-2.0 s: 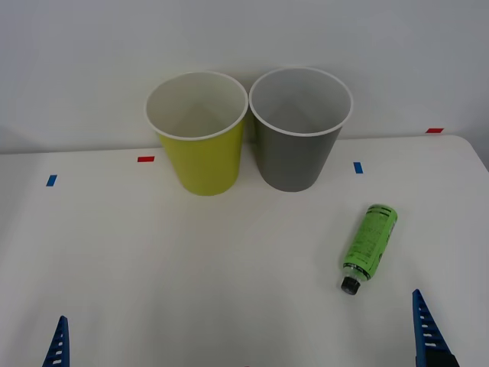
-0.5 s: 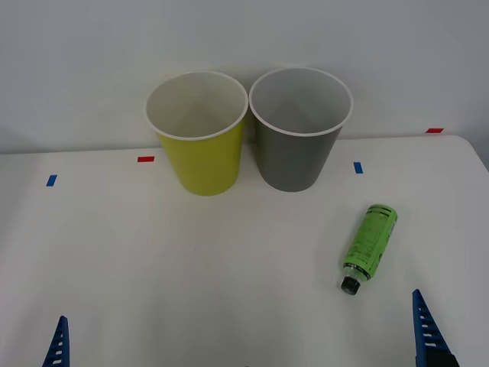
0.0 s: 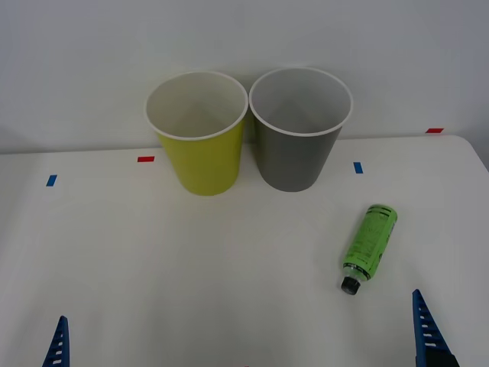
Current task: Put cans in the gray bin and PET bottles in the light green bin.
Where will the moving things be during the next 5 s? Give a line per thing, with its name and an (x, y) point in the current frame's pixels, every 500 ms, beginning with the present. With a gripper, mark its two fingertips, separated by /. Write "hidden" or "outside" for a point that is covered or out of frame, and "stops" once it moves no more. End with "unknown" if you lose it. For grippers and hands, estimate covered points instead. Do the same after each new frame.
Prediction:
robot's right gripper: (421, 296)/outside (421, 296)/outside (411, 299)/(483, 296) (406, 281)/(474, 280) (391, 257)/(453, 255) (398, 236)/(457, 236) (401, 218)/(451, 230) (399, 213)/(447, 236) (378, 213)/(424, 239) (364, 221)/(409, 241) (369, 215)/(413, 238)

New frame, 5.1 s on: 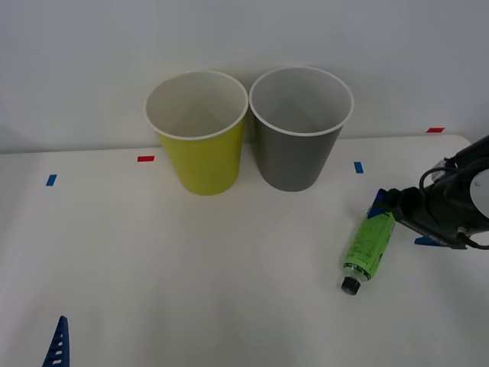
green PET bottle with black cap: (370, 245) (370, 245) (370, 245) (370, 245) (372, 246) (373, 249) (380, 247) (389, 237) (399, 223) (406, 205) (398, 173)
robot's right gripper: (370, 215)/(414, 239) (360, 215)/(401, 240) (361, 219)/(403, 243) (358, 219)/(400, 241) (359, 220)/(391, 237) (372, 227)/(378, 230) (375, 224)/(381, 227) (385, 212)/(392, 213) (383, 190)/(390, 189) (391, 170)/(399, 168) (386, 141)/(395, 138)

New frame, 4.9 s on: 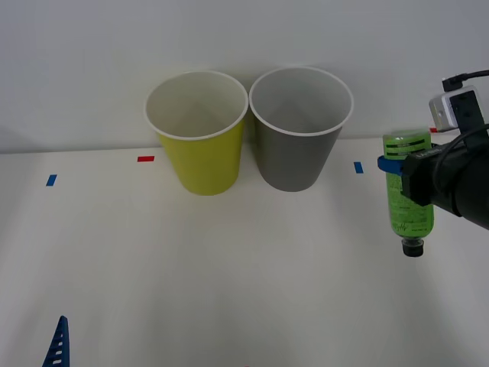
green PET bottle with black cap: (410, 189) (364, 130) (298, 68) (239, 30) (202, 20) (189, 24) (187, 49) (191, 90) (195, 126) (194, 134) (192, 143)
robot's right gripper: (391, 152)/(399, 150) (344, 89)/(353, 86) (278, 21)/(288, 18) outside outside outside outside outside outside outside outside

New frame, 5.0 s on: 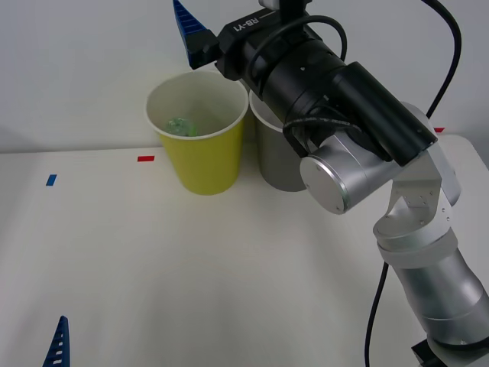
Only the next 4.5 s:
robot's right gripper: outside (259, 25)/(332, 4) (336, 70)/(408, 58) (374, 128)/(444, 117) (386, 189)/(455, 175) (404, 241)/(474, 230) (408, 290)/(476, 284) (401, 297)/(468, 289) stops

